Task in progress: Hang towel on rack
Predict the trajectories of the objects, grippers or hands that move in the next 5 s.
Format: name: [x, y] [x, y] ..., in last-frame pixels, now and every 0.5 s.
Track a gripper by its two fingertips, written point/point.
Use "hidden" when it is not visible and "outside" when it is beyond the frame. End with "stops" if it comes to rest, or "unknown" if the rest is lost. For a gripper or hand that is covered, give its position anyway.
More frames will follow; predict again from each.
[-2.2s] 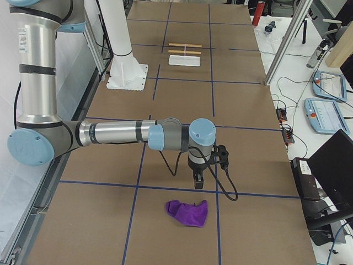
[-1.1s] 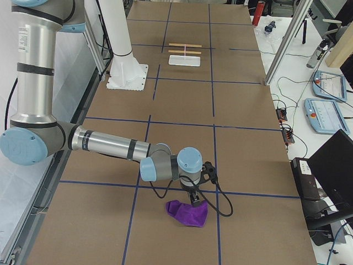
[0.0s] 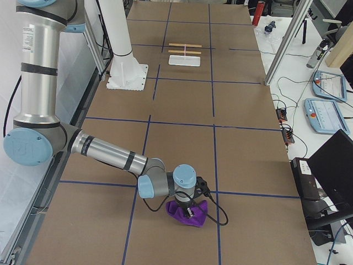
purple towel: [189, 213] [204, 184] [219, 155] [226, 125] [221, 95] [212, 74] [204, 61] [201, 58] [200, 56] [202, 57] [205, 58]
left gripper (near arm): [190, 217]/[185, 210] [208, 186]/[202, 181] [226, 154]/[220, 151] [232, 122]/[226, 120] [226, 91]/[221, 89] [214, 70]/[209, 69] [204, 57]/[201, 56] [202, 54]/[198, 53] [200, 52]/[197, 52] [201, 56]/[195, 54] [201, 61]/[193, 57]
right gripper (far arm): outside outside outside outside outside [209, 17]/[215, 18] [206, 32]/[216, 33] [204, 39]/[213, 41] [201, 45]/[208, 47] [202, 44]/[207, 45] [204, 42]/[206, 42]

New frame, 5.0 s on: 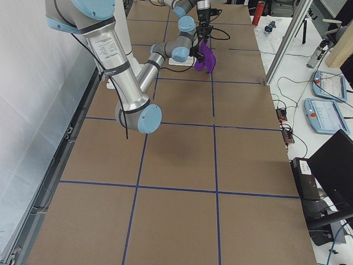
purple towel: [206, 59] [200, 53] [195, 48] [193, 49] [193, 52] [193, 55] stops
left gripper (near arm): [201, 62]/[193, 57] [207, 77]/[198, 70] [214, 91]/[202, 84] [217, 102]/[205, 93] [220, 111]/[207, 101] [222, 119]/[210, 109] [211, 150]/[203, 140] [196, 179]/[193, 172] [188, 195]/[187, 190] stops
right gripper (far arm): [204, 41]/[206, 42] [200, 37]/[202, 38] [195, 33]/[197, 34] [194, 32]/[196, 34] [195, 33]/[197, 35] [195, 33]/[198, 37] outside outside outside outside outside

